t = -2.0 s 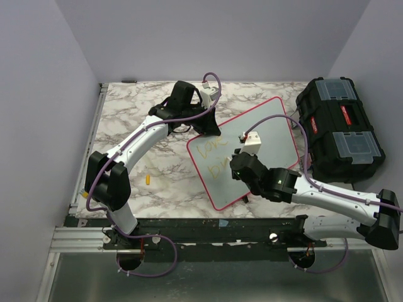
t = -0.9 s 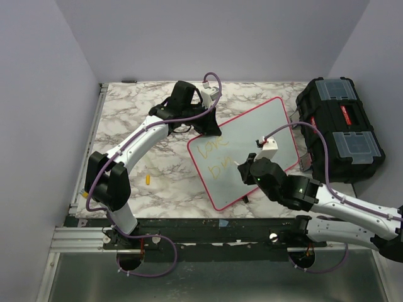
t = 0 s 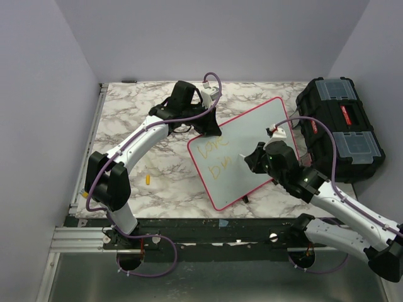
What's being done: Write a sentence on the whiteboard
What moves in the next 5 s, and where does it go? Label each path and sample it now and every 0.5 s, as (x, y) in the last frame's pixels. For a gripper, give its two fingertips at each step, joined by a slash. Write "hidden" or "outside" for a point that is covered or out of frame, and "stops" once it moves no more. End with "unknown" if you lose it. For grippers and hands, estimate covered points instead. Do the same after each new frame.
white marker pen: (253, 161) (246, 162) (244, 162) (245, 165) (247, 163) (246, 155) (247, 154) (248, 160) (251, 162) (260, 162) (262, 160)
robot's right gripper: (247, 158)/(248, 158) (241, 158)/(243, 158) (239, 159)/(240, 159) (242, 165)/(243, 165) (241, 163)/(243, 163) (241, 152)/(243, 152) (241, 150)/(242, 150) (242, 157)/(244, 157) (245, 160)/(247, 160) (255, 160)/(257, 160) (257, 156)/(259, 157)

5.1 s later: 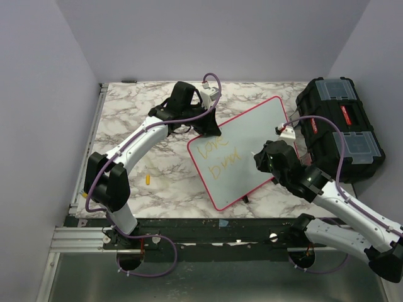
white marker pen: (262, 160) (259, 158) (258, 157) (257, 157) (255, 156) (254, 155) (253, 158) (254, 160) (256, 163) (254, 163) (262, 159)
robot's right gripper: (257, 156)/(258, 156) (255, 154)/(257, 154) (253, 153)/(255, 153) (252, 152)/(253, 153) (251, 153)/(253, 153) (248, 152)/(250, 153) (244, 154)/(246, 154) (250, 158)/(251, 158) (252, 161)/(254, 162) (248, 161)/(250, 161) (258, 155)/(260, 155)

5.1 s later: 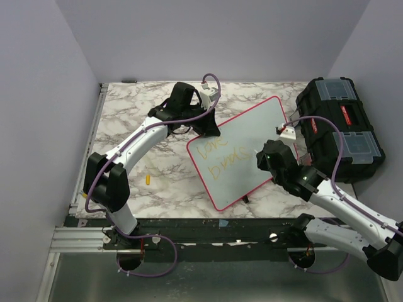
white marker pen: (264, 159) (264, 155) (262, 153) (260, 153) (261, 156) (262, 157) (262, 152) (260, 148) (260, 150) (261, 155) (264, 155)
robot's right gripper: (259, 154)/(261, 154) (260, 152)/(262, 152) (257, 147)/(259, 147) (255, 148)/(256, 148) (255, 153)/(256, 153) (256, 155)/(258, 155) (256, 147)/(258, 147) (255, 143)/(256, 143) (254, 147)/(256, 147) (255, 153)/(257, 153) (260, 153)/(261, 153)

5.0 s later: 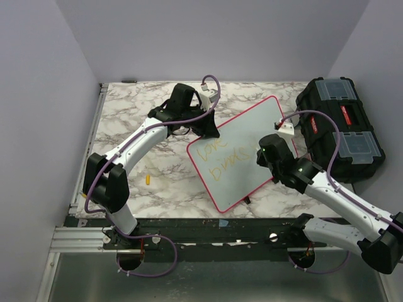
white marker pen: (264, 155) (270, 141) (273, 137) (272, 139) (270, 142) (271, 145) (273, 149) (268, 155) (259, 164) (249, 173) (242, 184)
robot's right gripper: (260, 152)/(262, 152) (267, 137)/(269, 138) (267, 133)/(269, 133) (266, 135)/(267, 136) (264, 140)/(265, 141) (265, 144)/(266, 144) (267, 145)/(268, 145) (265, 153)/(266, 153) (264, 148)/(265, 148) (245, 169)/(246, 169) (232, 189)/(234, 188)

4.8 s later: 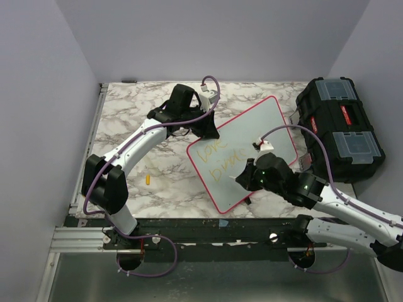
white marker pen: (243, 181) (240, 189) (239, 189) (236, 190) (233, 194) (234, 195) (231, 192) (231, 191) (234, 193) (241, 188) (237, 183)
robot's right gripper: (238, 178)/(239, 178) (233, 188)/(235, 187) (232, 188)/(234, 187) (230, 188)/(231, 188) (225, 193)/(227, 193) (228, 195)/(230, 194) (229, 188)/(230, 188) (228, 187)/(230, 186) (232, 190)/(234, 190) (238, 184)/(240, 184) (233, 177)/(235, 177)

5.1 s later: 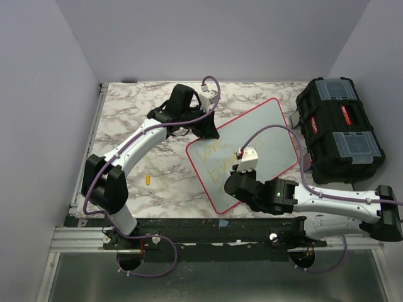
white marker pen: (236, 182) (234, 184) (235, 187) (237, 192) (237, 189) (241, 179) (239, 182) (236, 185) (237, 188) (239, 192) (234, 193)
robot's right gripper: (232, 176)/(234, 176) (232, 180)/(234, 179) (232, 183)/(233, 183) (232, 194)/(234, 194) (235, 189)/(237, 188) (236, 175)/(238, 175) (234, 177)/(236, 177) (237, 179)/(238, 179) (239, 185)/(241, 185) (241, 191)/(243, 191) (245, 190)/(247, 190)

